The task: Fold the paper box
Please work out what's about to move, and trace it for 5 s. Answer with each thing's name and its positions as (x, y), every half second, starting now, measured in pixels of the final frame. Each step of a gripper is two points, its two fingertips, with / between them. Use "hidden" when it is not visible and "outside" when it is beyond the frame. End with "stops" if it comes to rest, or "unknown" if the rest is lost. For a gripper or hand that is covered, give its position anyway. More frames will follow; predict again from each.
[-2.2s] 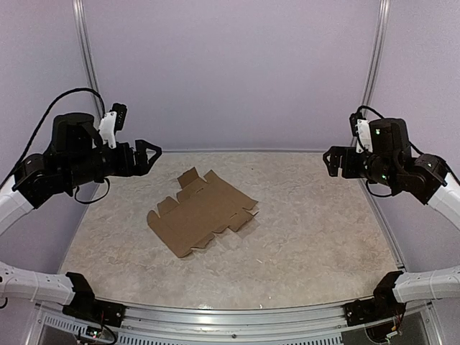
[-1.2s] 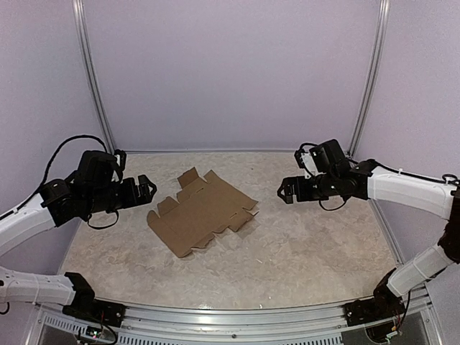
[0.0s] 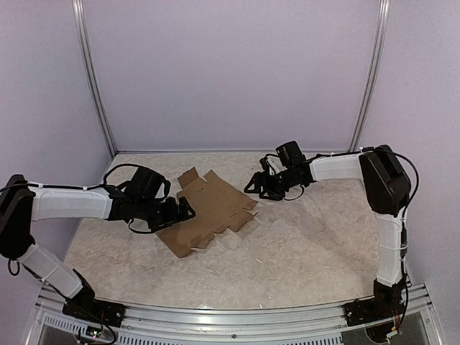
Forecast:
brown cardboard box blank: (202, 213) (202, 213) (202, 211) (204, 210) (212, 208) (224, 214) (233, 228) (237, 235) stops
robot's left gripper: (171, 223)/(194, 214) (173, 229)/(196, 220) (173, 230)/(196, 222) (174, 230)/(197, 221) (171, 221)/(195, 214) (166, 178)/(191, 173) (162, 189)/(186, 191) (174, 196)/(193, 200) (187, 200)/(190, 201) (191, 202)/(191, 202) (190, 206)/(190, 206)
robot's right gripper: (246, 190)/(260, 196) (242, 194)/(253, 200) (241, 197)/(246, 200) (243, 198)/(243, 198) (250, 193)/(250, 193) (258, 193)/(258, 193) (269, 203)/(269, 203) (271, 208)/(271, 208) (271, 209)/(271, 209) (271, 210)/(274, 205) (267, 190)/(272, 180)

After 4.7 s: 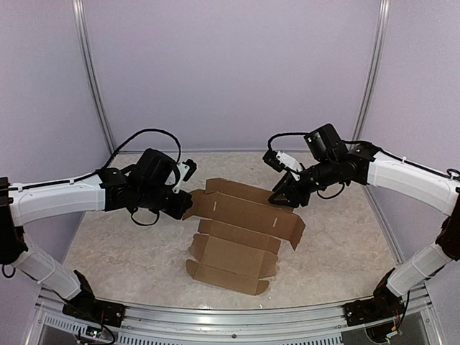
brown cardboard box blank: (240, 234) (239, 234) (239, 234) (239, 234) (238, 232) (237, 233) (236, 234) (234, 235) (231, 232) (226, 232) (226, 230)
robot's left gripper: (191, 204)/(191, 205) (189, 205)/(189, 205) (189, 205)/(189, 205) (189, 205)/(189, 205) (189, 205)/(190, 206) (176, 192)/(194, 198) (198, 170)/(198, 170) (207, 180)/(207, 180) (212, 185)/(213, 185) (217, 186)/(217, 186) (221, 189)/(221, 189)
robot's right gripper: (270, 201)/(274, 192) (264, 194)/(268, 185) (267, 204)/(269, 198) (267, 200)/(268, 197) (266, 199)/(266, 199) (272, 208)/(272, 208) (270, 209)/(270, 209) (267, 208)/(267, 208) (264, 205)/(264, 205) (261, 207)/(261, 207) (260, 208)/(260, 208)

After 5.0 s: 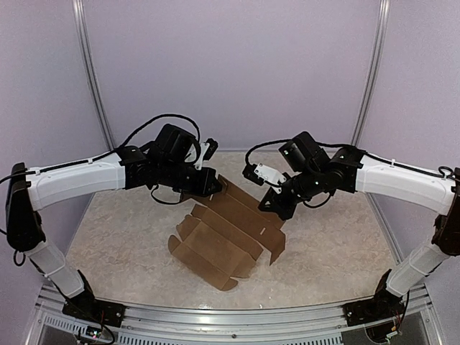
brown cardboard box blank: (226, 230) (230, 232) (234, 239) (231, 251) (230, 253) (230, 254) (229, 253) (229, 252) (229, 252) (233, 246) (239, 236)
robot's left gripper: (221, 189)/(221, 189) (208, 199)/(208, 199) (198, 204)/(198, 204) (197, 217)/(197, 217) (193, 227)/(193, 227) (194, 234)/(194, 234) (202, 235)/(203, 235) (211, 239)/(211, 239) (213, 242)/(213, 242) (215, 232)/(215, 232) (201, 191)/(201, 191)
robot's right gripper: (260, 208)/(260, 208) (264, 206)/(264, 206) (267, 212)/(267, 212) (267, 220)/(267, 220) (266, 223)/(266, 223) (265, 224)/(265, 224) (266, 224)/(266, 224) (266, 223)/(266, 223) (267, 225)/(267, 225) (270, 219)/(270, 219) (270, 208)/(270, 208)

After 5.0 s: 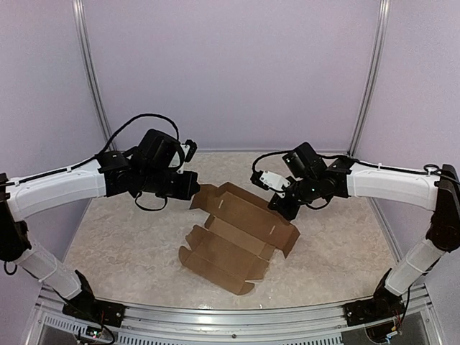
brown cardboard box blank: (239, 235) (238, 233) (240, 230) (242, 234) (243, 240) (243, 247) (243, 250) stops
robot's left gripper: (198, 189)/(198, 189) (167, 182)/(167, 182) (169, 201)/(184, 200) (180, 209)/(195, 209) (185, 217)/(200, 219) (183, 212)/(198, 214) (187, 216)/(201, 219) (187, 224)/(201, 227) (186, 225)/(200, 229) (188, 227)/(202, 231) (191, 230)/(205, 236)
robot's right gripper: (269, 207)/(269, 207) (266, 204)/(266, 204) (264, 200)/(264, 200) (264, 203)/(264, 203) (263, 207)/(263, 207) (263, 212)/(263, 212) (263, 215)/(263, 215) (264, 214)/(264, 214) (263, 217)/(263, 217) stops

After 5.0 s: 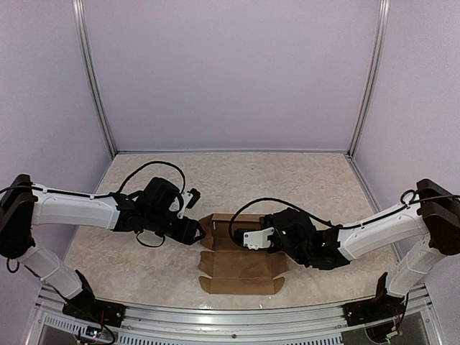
brown cardboard box blank: (241, 252) (241, 253) (241, 254) (240, 256) (240, 259) (240, 261) (241, 263) (241, 265) (240, 265) (238, 267) (235, 269)
robot's left gripper: (191, 230)/(205, 235) (193, 234)/(207, 241) (194, 237)/(204, 242) (187, 237)/(192, 239) (186, 226)/(188, 227) (193, 238)/(195, 239) (199, 241)/(201, 242) (201, 248)/(203, 250) (200, 247)/(207, 252) (203, 246)/(212, 252) (203, 247)/(208, 250)
robot's right gripper: (261, 220)/(261, 220) (261, 222)/(261, 222) (261, 224)/(261, 224) (260, 226)/(260, 226) (257, 230)/(257, 230) (258, 231)/(258, 231) (258, 233)/(258, 233) (259, 234)/(259, 234) (257, 235)/(257, 235) (254, 239)/(254, 239) (251, 241)/(251, 241)

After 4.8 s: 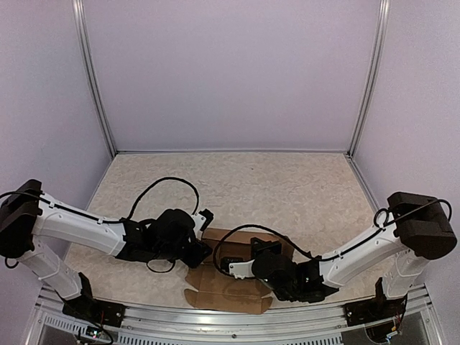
brown cardboard box blank: (236, 268) (234, 269) (237, 267) (246, 260) (249, 263) (251, 266) (252, 268) (252, 270) (250, 270) (251, 262) (252, 254)
robot's left gripper: (203, 246)/(211, 251) (202, 246)/(203, 246) (216, 235)/(216, 236) (229, 227)/(229, 227) (237, 230)/(237, 230) (239, 232)/(240, 232) (240, 234)/(242, 237) (235, 237)/(241, 243) (235, 238)/(241, 243) (238, 239)/(239, 239) (230, 233)/(230, 233)
robot's right gripper: (253, 241)/(253, 241) (250, 241)/(250, 240) (244, 252)/(249, 233) (264, 213)/(275, 201) (258, 212)/(258, 212) (246, 214)/(246, 214) (244, 220)/(244, 220) (242, 222)/(242, 222) (237, 226)/(237, 226) (239, 224)/(239, 224) (262, 211)/(267, 209)

